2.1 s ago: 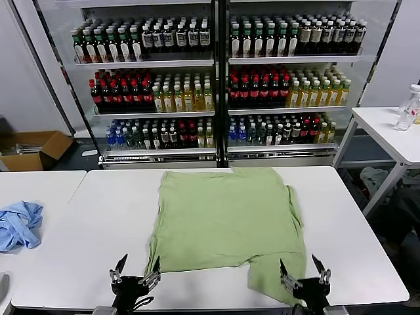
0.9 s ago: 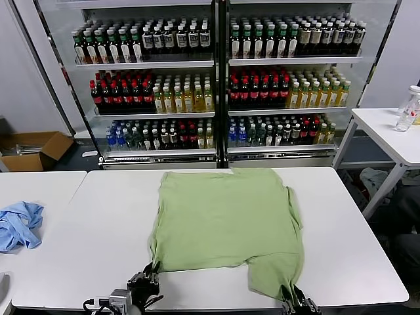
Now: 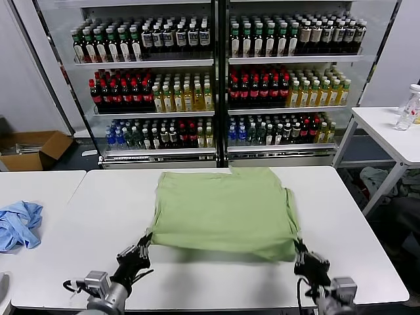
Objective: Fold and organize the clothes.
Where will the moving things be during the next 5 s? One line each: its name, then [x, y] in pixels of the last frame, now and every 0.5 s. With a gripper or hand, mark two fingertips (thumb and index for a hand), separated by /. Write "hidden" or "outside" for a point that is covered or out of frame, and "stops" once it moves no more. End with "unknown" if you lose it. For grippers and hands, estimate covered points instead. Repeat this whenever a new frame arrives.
light green shirt: [226, 213] [223, 201] [222, 200] [222, 200] [223, 202] [223, 205] [224, 209] [221, 225] [220, 229] stops
robot's left gripper: [151, 228]/[152, 228] [151, 208]/[152, 208] [153, 201]/[159, 201] [147, 209]/[166, 210] [153, 219]/[169, 220] [160, 221]/[163, 221] [155, 229]/[157, 229] [144, 247]/[147, 248] [130, 225]/[148, 226] [136, 199]/[159, 200] [145, 193]/[166, 194]
robot's right gripper: [294, 222]/[292, 222] [287, 191]/[285, 192] [286, 185]/[279, 186] [304, 205]/[282, 209] [302, 222]/[278, 226] [290, 227]/[280, 228] [289, 239]/[287, 240] [298, 251]/[290, 253] [299, 212]/[276, 216] [282, 179]/[260, 181] [271, 181]/[250, 182]

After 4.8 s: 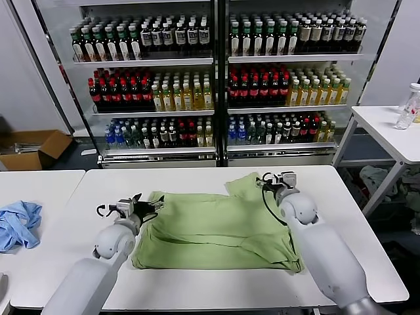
light green shirt: [220, 229] [220, 230] [220, 230] [220, 230] [220, 233] [220, 238] [220, 243] [220, 243] [220, 242] [211, 241] [177, 240]
robot's left gripper: [143, 193]/[165, 194] [148, 195]/[164, 195] [156, 200]/[159, 200] [159, 195]/[161, 195] [157, 195]/[158, 194] [155, 212]/[157, 212] [158, 228]/[160, 228] [142, 229]/[157, 229] [142, 235]/[161, 236] [146, 235]/[152, 235] [100, 228]/[102, 228]
robot's right gripper: [275, 178]/[255, 180] [263, 184]/[248, 185] [255, 187]/[252, 187] [256, 178]/[255, 178] [264, 181]/[262, 181] [277, 203]/[276, 203] [283, 228]/[279, 228] [293, 232]/[274, 233] [295, 229]/[271, 231] [297, 217]/[272, 220] [297, 205]/[271, 210]

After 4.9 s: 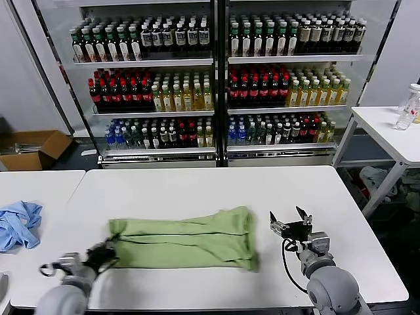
light green shirt: [186, 242] [140, 236] [165, 238] [173, 238] [173, 238] [173, 238] [174, 238] [174, 237] [131, 229] [105, 223] [143, 222]
robot's left gripper: [114, 232]/[116, 232] [80, 206]/[82, 206] [140, 204]/[141, 203] [182, 211]/[189, 210] [158, 215]/[179, 214] [129, 230]/[153, 229] [140, 235]/[152, 234] [150, 230]/[152, 229] [109, 216]/[110, 215] [78, 193]/[80, 193] [161, 201]/[162, 201]
robot's right gripper: [296, 208]/[271, 212] [294, 202]/[268, 208] [291, 204]/[265, 210] [291, 202]/[266, 209] [292, 201]/[266, 208] [292, 200]/[266, 207] [293, 198]/[268, 205] [295, 199]/[269, 206] [296, 194]/[269, 201] [292, 194]/[265, 200] [294, 191]/[267, 197]

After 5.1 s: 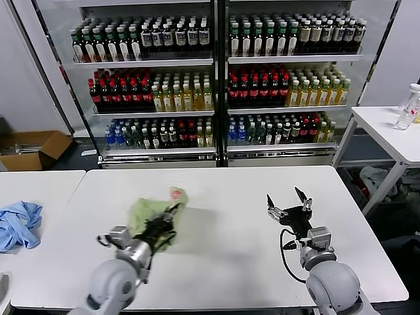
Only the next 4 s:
light green shirt: [155, 222] [183, 223] [190, 226] [190, 226] [198, 223] [217, 217] [230, 214] stops
human hand: outside outside outside outside outside outside [413, 225]/[409, 229] [414, 214]/[413, 218] [415, 206]/[414, 211]
robot's left gripper: [175, 202]/[176, 202] [207, 200]/[213, 200] [160, 198]/[179, 196] [115, 213]/[139, 210] [105, 217]/[130, 214] [108, 216]/[134, 213] [112, 215]/[138, 212] [108, 215]/[135, 213] [105, 212]/[133, 212]
robot's right gripper: [295, 190]/[268, 196] [294, 188]/[267, 194] [269, 197]/[244, 201] [245, 218]/[222, 221] [233, 220]/[223, 221] [246, 204]/[244, 204] [272, 194]/[262, 196] [292, 193]/[267, 198] [295, 191]/[267, 196]

